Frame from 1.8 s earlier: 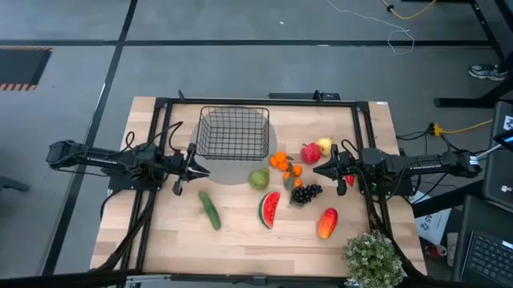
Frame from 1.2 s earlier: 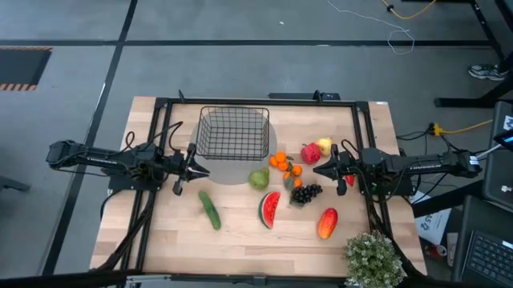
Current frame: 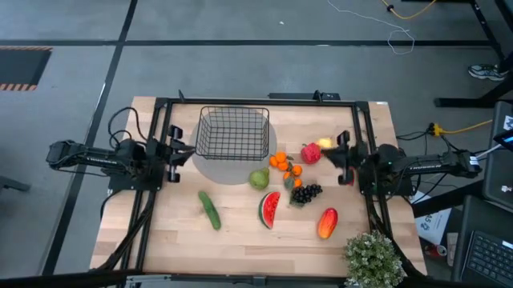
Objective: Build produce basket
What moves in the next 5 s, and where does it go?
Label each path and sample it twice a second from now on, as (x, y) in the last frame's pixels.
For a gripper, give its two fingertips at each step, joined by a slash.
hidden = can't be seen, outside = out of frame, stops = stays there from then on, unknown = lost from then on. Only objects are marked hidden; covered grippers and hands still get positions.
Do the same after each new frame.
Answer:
red chili pepper: (348, 171) (348, 171) (348, 171) (348, 171) (348, 171) (348, 171) (347, 174) (333, 168) (324, 170) (323, 170) (311, 164)
red bell pepper: (310, 153) (310, 153) (310, 153) (310, 153) (310, 153) (310, 153) (310, 153) (309, 153) (306, 154) (302, 154) (297, 154)
robot's left gripper: (195, 146)/(195, 149) (190, 134)/(191, 136) (201, 152)/(200, 155) (218, 147)/(218, 153) (225, 151)/(225, 158) stops
robot's right gripper: (322, 150)/(322, 149) (328, 140)/(328, 139) (335, 149)/(333, 141) (331, 143)/(338, 135) (342, 160)/(351, 156) (346, 168)/(354, 163) (345, 175)/(353, 172) (325, 168)/(331, 164) (318, 170)/(325, 166) (319, 169)/(323, 166) (318, 162)/(321, 158)

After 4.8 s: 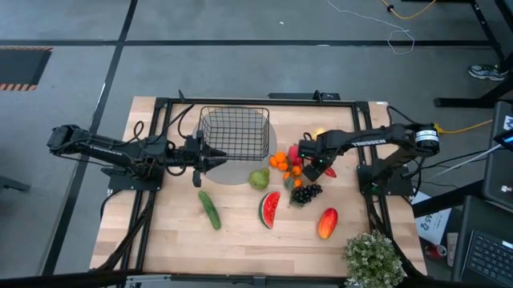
red chili pepper: (325, 168) (291, 153) (263, 127) (248, 131) (237, 136) (237, 142) (237, 147) stops
robot's right gripper: (320, 167)/(323, 164) (293, 143)/(296, 139) (253, 127)/(255, 122) (237, 133)/(240, 127) (233, 137)/(235, 131) (232, 137)/(236, 127) (237, 134)/(242, 123) (271, 150)/(275, 137) (299, 144)/(303, 132) (327, 132)/(337, 124) (331, 149)/(342, 146)

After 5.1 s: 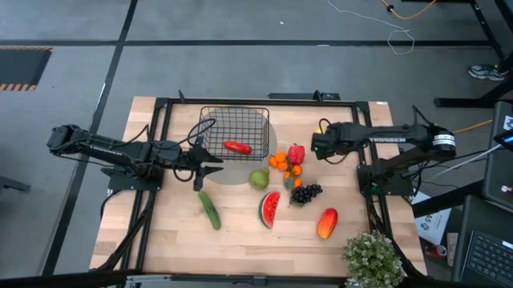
tangerine cluster with leaves: (293, 177) (293, 177) (293, 177) (294, 177) (296, 177) (299, 177) (304, 177) stops
robot's right gripper: (334, 149)/(344, 147) (289, 142)/(297, 138) (277, 153)/(283, 146) (277, 162)/(282, 154) (277, 163)/(283, 156) (279, 165)/(283, 160) (282, 164)/(285, 160) (281, 162)/(281, 160) (294, 170)/(299, 163) (301, 170)/(307, 164) (306, 177)/(310, 174)

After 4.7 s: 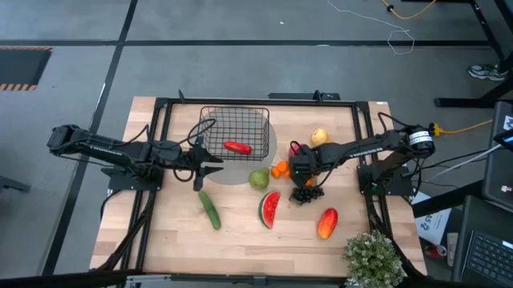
red chili pepper: (237, 147) (237, 147) (237, 147) (237, 147) (238, 145) (239, 139) (241, 132) stops
tangerine cluster with leaves: (305, 177) (304, 179) (285, 172) (250, 152) (235, 135) (236, 141) (236, 146) stops
robot's right gripper: (305, 171)/(312, 166) (308, 177)/(308, 177) (288, 169)/(288, 169) (247, 152)/(247, 151) (238, 130)/(238, 129) (240, 137)/(243, 130) (255, 188)/(255, 180) (279, 199)/(280, 192) (293, 200)/(297, 194) (294, 203)/(298, 197) (296, 198)/(297, 197)

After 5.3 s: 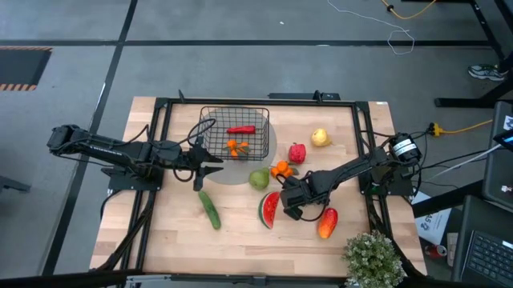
dark grape bunch: hidden hidden (279, 150) (248, 118) (233, 114) (231, 126) (228, 138) stops
robot's left gripper: (224, 162)/(224, 168) (224, 162)/(224, 168) (224, 162)/(224, 168) (224, 162)/(224, 168) (224, 162)/(224, 168) (224, 162)/(224, 168) (224, 162)/(224, 168) (224, 162)/(224, 168) (224, 162)/(224, 168) (225, 183)/(222, 189) (218, 199)/(215, 205)
robot's right gripper: (297, 197)/(297, 197) (290, 175)/(290, 175) (274, 138)/(274, 138) (247, 115)/(247, 115) (230, 106)/(230, 106) (230, 111)/(230, 111) (229, 120)/(232, 109) (245, 161)/(247, 151) (271, 191)/(274, 181) (286, 191)/(290, 180) (286, 190)/(290, 179)

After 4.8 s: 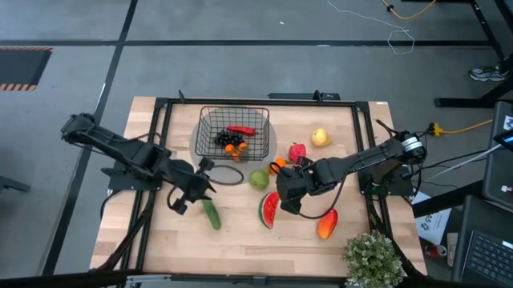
green cucumber: (210, 210) (210, 210) (210, 210) hidden (213, 203) (221, 166) (229, 128) (237, 121) (246, 134) stops
robot's left gripper: (216, 193)/(213, 199) (214, 198)/(211, 205) (208, 199)/(204, 207) (208, 201)/(203, 208) (205, 205)/(203, 209) (212, 167)/(210, 172) (227, 124)/(226, 129) (230, 111)/(231, 123) (211, 111)/(213, 124) (194, 117)/(197, 130) (192, 124)/(195, 137)
robot's right gripper: (286, 191)/(290, 180) (285, 190)/(289, 178) (285, 190)/(289, 179) (285, 190)/(289, 179) (285, 190)/(289, 179) (286, 192)/(290, 181) (288, 192)/(292, 181) (289, 192)/(293, 180) (290, 192)/(294, 180) (300, 176)/(305, 165) (290, 172)/(293, 162)

